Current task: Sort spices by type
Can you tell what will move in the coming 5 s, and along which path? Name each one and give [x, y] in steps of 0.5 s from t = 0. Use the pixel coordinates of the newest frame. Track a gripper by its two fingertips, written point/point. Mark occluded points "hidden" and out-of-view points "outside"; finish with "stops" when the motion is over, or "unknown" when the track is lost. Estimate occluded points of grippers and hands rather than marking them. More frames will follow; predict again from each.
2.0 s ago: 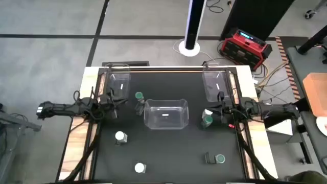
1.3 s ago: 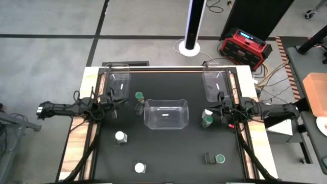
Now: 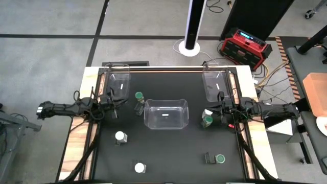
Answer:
left gripper: [127, 101]/[127, 99] [127, 101]/[127, 99] [127, 101]/[127, 99] [127, 101]/[127, 99] [128, 100]/[128, 99] [128, 100]/[128, 98] [129, 99]/[129, 98] [131, 103]/[131, 102] [130, 118]/[131, 116] [124, 134]/[127, 131] [122, 137]/[127, 131]
right gripper: [205, 108]/[205, 109] [205, 108]/[205, 109] [205, 108]/[205, 109] [206, 107]/[206, 109] [206, 107]/[206, 109] [207, 105]/[207, 107] [209, 96]/[209, 98] [207, 93]/[207, 94] [206, 94]/[206, 96] [206, 95]/[206, 97] [206, 97]/[206, 99]

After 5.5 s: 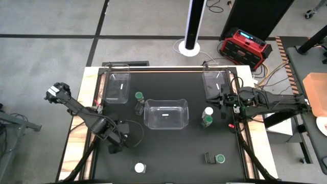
white-capped spice jar: hidden hidden hidden hidden [126, 139] [143, 123] [154, 108] hidden hidden hidden hidden
left gripper: [119, 141]/[127, 132] [119, 142]/[127, 132] [119, 142]/[127, 132] [120, 141]/[126, 134] [123, 143]/[129, 135] [141, 127]/[145, 118] [154, 112]/[155, 104] [156, 114]/[157, 105] [158, 115]/[158, 107] stops

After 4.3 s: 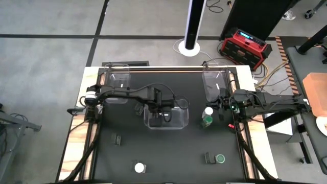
left gripper: [159, 116]/[159, 107] [158, 117]/[159, 108] [158, 118]/[158, 108] [157, 117]/[158, 104] [154, 112]/[155, 99] [146, 116]/[147, 102] [146, 116]/[147, 103] [146, 116]/[148, 103] [148, 113]/[147, 101] [151, 109]/[145, 98] [151, 109]/[145, 98]
right gripper: [205, 103]/[205, 105] [205, 103]/[205, 105] [205, 103]/[205, 105] [205, 103]/[205, 105] [205, 103]/[205, 105] [204, 103]/[204, 105] [200, 106]/[201, 109] [201, 109]/[203, 117] [201, 112]/[205, 122] [202, 113]/[206, 125] [203, 115]/[207, 126]

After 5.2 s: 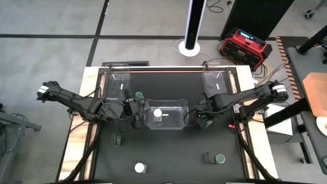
green-capped spice bottle: [206, 122] [206, 122] [206, 123] [206, 109] hidden hidden [213, 71] [212, 74] [211, 77] stops
right gripper: [203, 116]/[207, 127] [203, 118]/[207, 126] [204, 119]/[208, 127] [204, 105]/[207, 113] [201, 76]/[197, 83] [208, 72]/[203, 78] [215, 68]/[209, 73] [216, 70]/[209, 74] [215, 73]/[208, 78] [216, 73]/[206, 78] [216, 68]/[205, 75]

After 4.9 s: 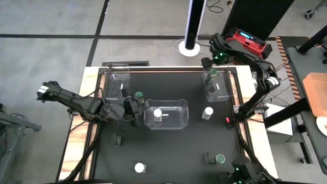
left gripper: [150, 107]/[144, 97] [150, 107]/[144, 97] [147, 117]/[145, 105] [147, 133]/[146, 122] [147, 144]/[146, 134] [143, 146]/[142, 136] [131, 148]/[134, 137] [116, 144]/[124, 135] [112, 143]/[122, 135] stops
right gripper: [218, 66]/[206, 73] [210, 72]/[203, 83] [201, 93]/[199, 106] [196, 115]/[192, 122] [191, 133]/[190, 135] [191, 141]/[190, 143] [193, 135]/[193, 137] [202, 116]/[201, 117] [198, 116]/[197, 117] stops

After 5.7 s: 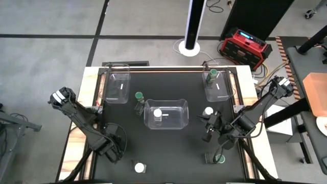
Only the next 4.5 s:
left gripper: [113, 144]/[121, 136] [114, 144]/[120, 137] [120, 127]/[124, 121] [126, 110]/[128, 104] [127, 95]/[126, 90] [121, 80]/[116, 77] [121, 79]/[115, 76] [121, 81]/[115, 78] [122, 83]/[115, 79] [123, 84]/[114, 80]
right gripper: [197, 116]/[196, 117] [197, 116]/[196, 117] [197, 116]/[196, 117] [197, 116]/[196, 117] [199, 114]/[197, 116] [205, 109]/[199, 115] [207, 104]/[196, 113] stops

